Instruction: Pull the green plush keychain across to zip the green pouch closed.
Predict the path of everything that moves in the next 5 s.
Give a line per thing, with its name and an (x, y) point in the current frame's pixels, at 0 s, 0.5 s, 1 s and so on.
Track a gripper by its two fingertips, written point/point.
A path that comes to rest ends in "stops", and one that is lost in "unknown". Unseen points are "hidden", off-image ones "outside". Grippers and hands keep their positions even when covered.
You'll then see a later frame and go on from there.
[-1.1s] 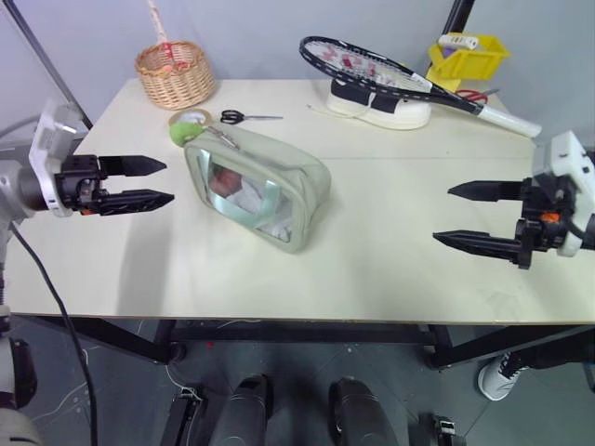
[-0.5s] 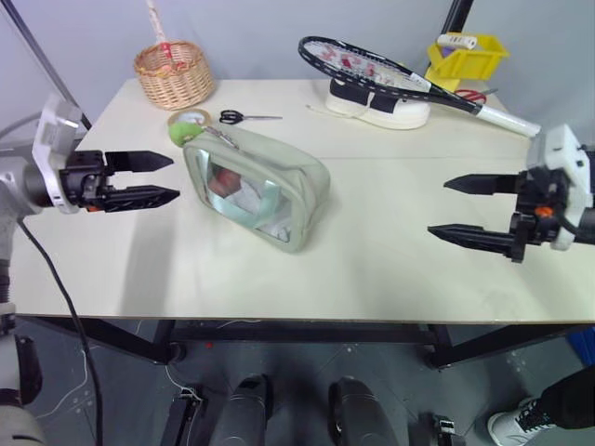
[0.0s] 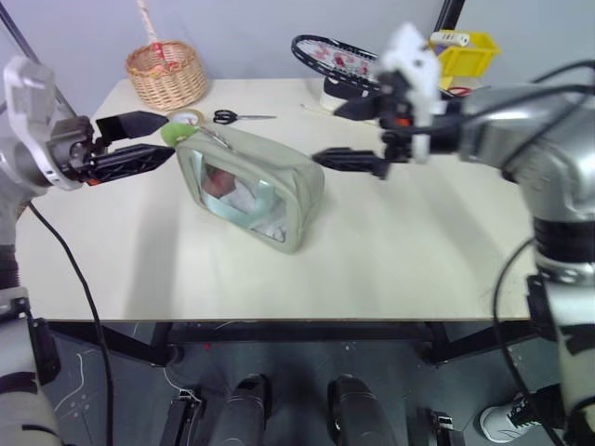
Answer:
green zippered pouch: (250, 187) (243, 186) (243, 186) (246, 187) (272, 203) (276, 206) stops
green plush keychain: (178, 134) (168, 132) (165, 129) (163, 125) (191, 165) (194, 176) (196, 179) (197, 180) (198, 177) (199, 171) (200, 165)
left gripper: (169, 120)/(176, 151) (158, 156)/(167, 189) (162, 161)/(170, 194) (166, 163)/(173, 198) (170, 164)/(178, 199) (175, 166)/(182, 201) (179, 168)/(185, 203) (183, 169)/(189, 204) (187, 169)/(192, 197) (190, 168)/(194, 186) (194, 167)/(196, 174)
right gripper: (333, 112)/(311, 158) (246, 145)/(230, 180) (248, 152)/(236, 174) (257, 153)/(250, 164) (280, 176)/(275, 187) (284, 181)/(278, 191) (289, 178)/(284, 196) (309, 160)/(305, 207) (330, 165)/(326, 208) (339, 176)/(334, 203) (347, 187)/(342, 199)

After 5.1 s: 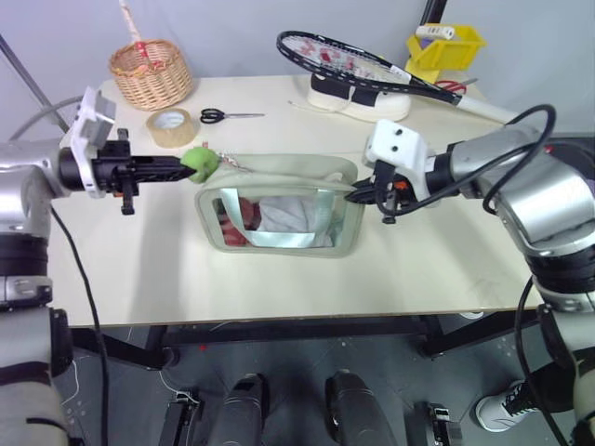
green zippered pouch: (279, 204) (278, 203) (278, 203) (279, 203) (283, 203) (286, 205) (290, 204) (298, 208) (299, 217) (293, 211) (290, 201)
green plush keychain: (200, 164) (258, 156) (273, 165) (276, 167) (279, 169) (284, 173) (375, 164) (435, 181) hidden hidden (398, 193)
left gripper: (194, 167)/(196, 172) (247, 154)/(250, 172) (223, 162)/(229, 195) (205, 177)/(211, 199) (211, 188)/(215, 195) (216, 189)/(220, 195) (217, 191)/(221, 197) (223, 194)/(227, 201) (223, 196)/(228, 203) (219, 195)/(223, 201) (218, 193)/(222, 199)
right gripper: (349, 190)/(344, 198) (345, 190)/(341, 198) (345, 190)/(341, 199) (347, 187)/(340, 205) (324, 175)/(314, 208) (279, 159)/(268, 193) (371, 154)/(363, 172) (432, 175)/(426, 182) (410, 225)/(405, 232) (395, 216)/(389, 222) (400, 180)/(389, 192)

